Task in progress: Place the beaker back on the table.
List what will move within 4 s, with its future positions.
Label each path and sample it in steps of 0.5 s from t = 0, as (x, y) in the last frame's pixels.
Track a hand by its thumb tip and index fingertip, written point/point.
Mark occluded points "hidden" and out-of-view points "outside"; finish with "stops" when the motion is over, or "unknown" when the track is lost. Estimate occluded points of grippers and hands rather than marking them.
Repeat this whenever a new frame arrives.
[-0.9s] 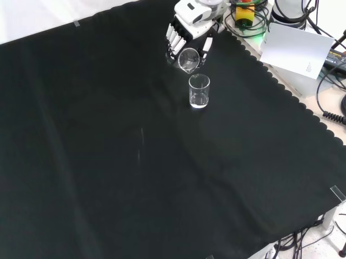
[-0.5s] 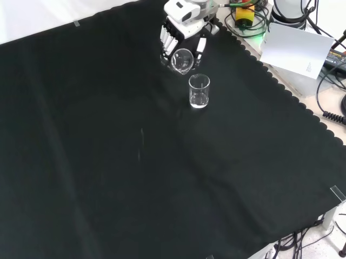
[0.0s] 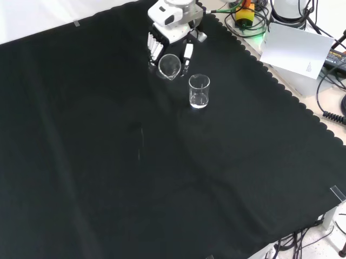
clear glass beaker: (168, 67) (156, 73) (137, 85) (125, 95) (124, 103) (124, 105) (121, 108) (118, 109) (118, 110)
white five-fingered robot hand: (183, 74)/(152, 68) (171, 82)/(140, 75) (152, 93)/(121, 86) (139, 101)/(109, 94) (138, 108)/(108, 103) (137, 111)/(108, 106) (135, 110)/(104, 106) (134, 107)/(100, 103) (132, 97)/(95, 90)

